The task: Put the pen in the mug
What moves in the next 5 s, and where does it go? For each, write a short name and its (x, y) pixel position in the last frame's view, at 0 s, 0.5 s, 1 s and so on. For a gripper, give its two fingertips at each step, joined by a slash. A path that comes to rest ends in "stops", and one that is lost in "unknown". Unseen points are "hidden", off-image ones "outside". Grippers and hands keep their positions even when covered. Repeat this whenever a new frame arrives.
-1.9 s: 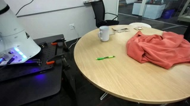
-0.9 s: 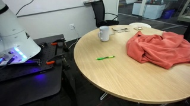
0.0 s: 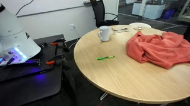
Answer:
gripper: (96, 5)/(93, 2) (102, 20)/(100, 15) (104, 36)/(103, 29) (104, 47)/(103, 39) (105, 48)/(104, 41) (103, 50)/(102, 43) (106, 54)/(104, 47) (109, 57)/(106, 49) (112, 59)/(108, 51) (113, 60)/(110, 54) (113, 58)/(112, 56)

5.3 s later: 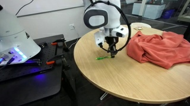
green pen: (105, 57) (106, 51) (106, 38) (105, 23) (104, 18) (103, 17) (102, 19) (100, 22) (103, 23) (104, 21) (103, 20)
gripper: (113, 57)/(113, 56) (115, 52)/(114, 51) (114, 38)/(113, 37) (114, 21)/(114, 21) (114, 14)/(113, 13) (114, 14)/(113, 14) (109, 18)/(108, 17) (107, 20)/(106, 19) (109, 19)/(108, 18) (109, 14)/(107, 14) (105, 12)/(103, 11)

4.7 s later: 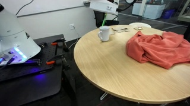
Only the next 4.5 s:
green pen: (104, 20) (102, 20) (102, 21) (103, 20) (105, 16) (104, 18) (104, 21) hidden hidden hidden
gripper: (108, 13)/(106, 12) (104, 12)/(103, 12) (104, 12)/(103, 12) (103, 10)/(101, 10) (104, 5)/(103, 6) (104, 8)/(103, 8) (103, 13)/(102, 13) (104, 16)/(102, 16) (104, 19)/(102, 19) (107, 19)/(99, 19)

